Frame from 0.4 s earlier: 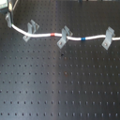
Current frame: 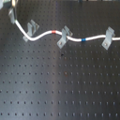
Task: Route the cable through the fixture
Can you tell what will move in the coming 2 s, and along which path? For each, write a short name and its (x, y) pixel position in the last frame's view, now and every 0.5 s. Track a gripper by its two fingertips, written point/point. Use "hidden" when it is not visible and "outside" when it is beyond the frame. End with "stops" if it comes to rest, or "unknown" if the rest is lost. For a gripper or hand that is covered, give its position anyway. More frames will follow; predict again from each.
white cable with colored bands: (59, 33) (59, 31) (60, 30) stops
robot gripper: (13, 23)/(16, 21) (24, 21)/(26, 19) (31, 19)/(34, 17) (31, 17)/(33, 15) (29, 17)/(31, 15)

